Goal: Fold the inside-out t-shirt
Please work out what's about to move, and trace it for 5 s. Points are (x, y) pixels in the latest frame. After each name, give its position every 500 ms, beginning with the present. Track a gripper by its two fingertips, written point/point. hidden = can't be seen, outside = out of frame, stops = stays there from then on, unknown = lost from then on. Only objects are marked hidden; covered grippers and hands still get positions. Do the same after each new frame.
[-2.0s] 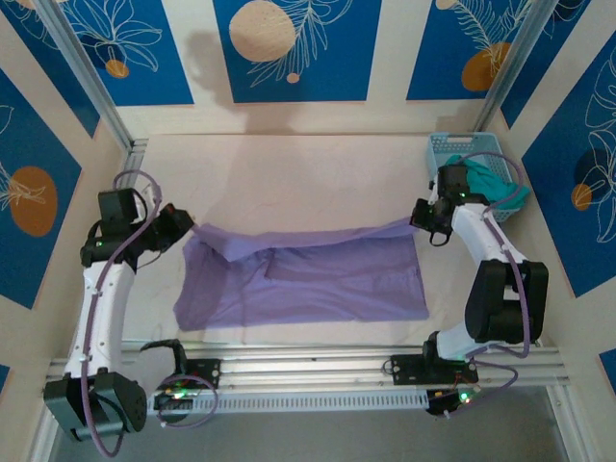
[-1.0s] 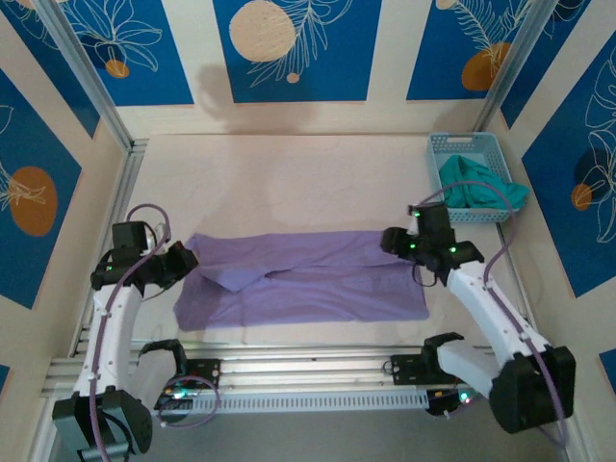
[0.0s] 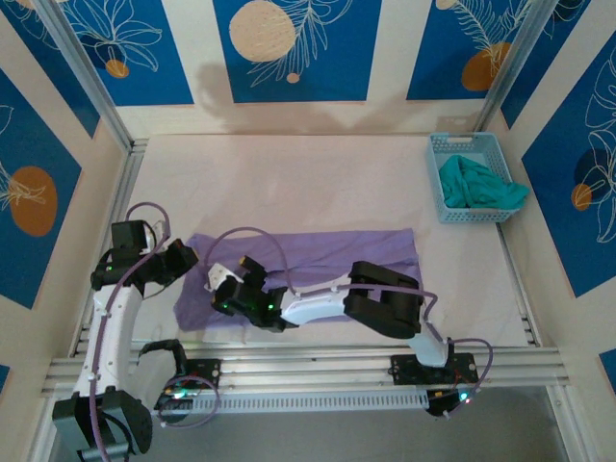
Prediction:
purple t-shirt: (299, 278) (299, 278) (299, 278) (299, 279) (299, 279) (298, 279) (297, 279) (295, 278) (292, 277) (287, 274) (283, 271)
robot's left gripper: (196, 258)/(196, 258) (196, 257)/(196, 257) (196, 260)/(196, 260) (197, 278)/(200, 273) (184, 277)/(195, 262) (209, 255)/(223, 244) (197, 247)/(213, 237) (168, 256)/(197, 238) (184, 277)/(210, 262) (222, 275)/(227, 272) (220, 267)/(220, 267)
robot's right gripper: (221, 290)/(242, 261) (236, 273)/(256, 251) (252, 267)/(253, 266) (259, 288)/(261, 284) (264, 309)/(272, 291) (262, 294)/(269, 287) (269, 312)/(277, 304) (266, 299)/(282, 285) (279, 294)/(297, 281) (279, 292)/(297, 280) (290, 282)/(308, 272)

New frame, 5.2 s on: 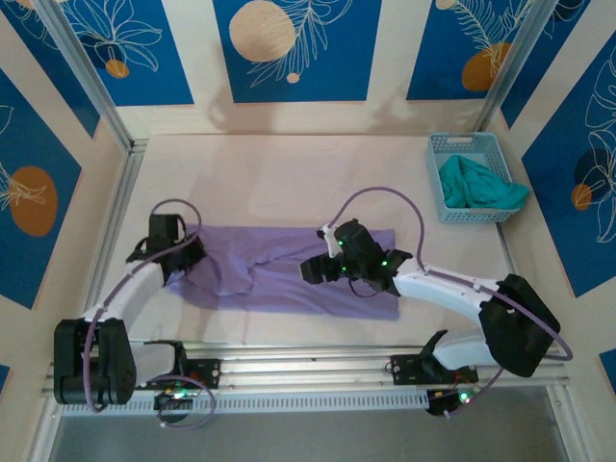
purple t-shirt: (281, 270) (245, 252) (265, 250) (284, 254) (285, 254) (287, 253) (292, 250) (295, 249) (295, 249) (295, 252) (301, 263)
robot's left gripper: (199, 250)/(199, 250) (150, 216)/(150, 216) (260, 226)/(260, 226) (295, 231)/(315, 231) (267, 266)/(289, 264) (293, 261)/(293, 261) (340, 270)/(347, 273) (320, 248)/(336, 254) (262, 218)/(278, 214) (245, 251)/(262, 247) (243, 258)/(266, 257)
robot's right gripper: (303, 268)/(322, 260) (330, 259)/(350, 254) (341, 258)/(362, 255) (346, 252)/(368, 252) (339, 231)/(356, 238) (344, 217)/(344, 217) (342, 196)/(345, 197) (358, 208)/(370, 212) (317, 273)/(330, 275) (336, 243)/(349, 247) (325, 207)/(342, 209)

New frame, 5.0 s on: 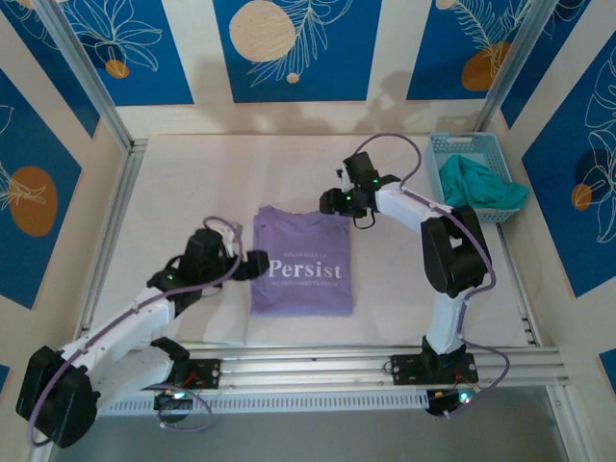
purple t-shirt: (301, 263) (301, 263) (301, 263) (304, 260) (307, 223) (303, 190) (295, 236) (297, 237) (298, 244) (298, 244) (282, 237)
robot's left gripper: (244, 260)/(267, 259) (246, 219)/(267, 214) (261, 223)/(272, 220) (268, 221)/(269, 221) (270, 203)/(270, 203) (266, 134)/(266, 134) (258, 219)/(258, 219) (259, 219)/(259, 219) (244, 228)/(260, 223) (261, 243)/(274, 239) (252, 229)/(252, 229)
robot's right gripper: (324, 207)/(342, 209) (332, 214)/(355, 217) (324, 216)/(341, 217) (330, 217)/(331, 217) (335, 194)/(336, 194) (340, 123)/(341, 123) (330, 221)/(331, 221) (333, 220)/(335, 220) (341, 216)/(358, 220) (341, 223)/(359, 226) (344, 228)/(361, 231)

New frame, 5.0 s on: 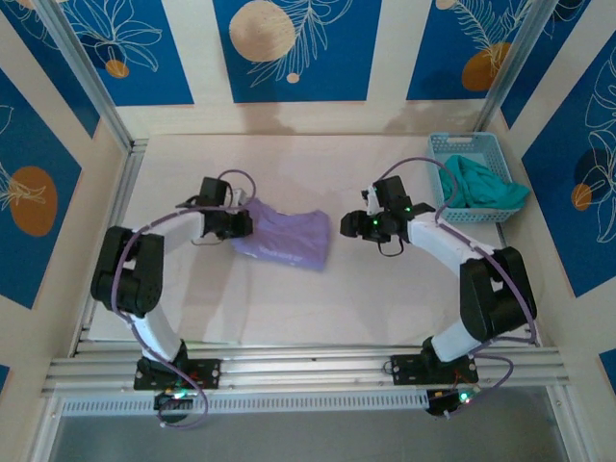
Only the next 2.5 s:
purple t-shirt: (282, 237) (193, 197) (169, 195) stops
robot's left gripper: (250, 229)/(251, 229) (162, 189)/(163, 189) (117, 180)/(146, 185) (148, 223)/(185, 215) (166, 235)/(200, 231) (176, 224)/(209, 223)
robot's right gripper: (344, 229)/(361, 231) (340, 232)/(356, 234) (342, 233)/(361, 234) (371, 213)/(406, 211) (396, 225)/(430, 227) (396, 218)/(427, 220)

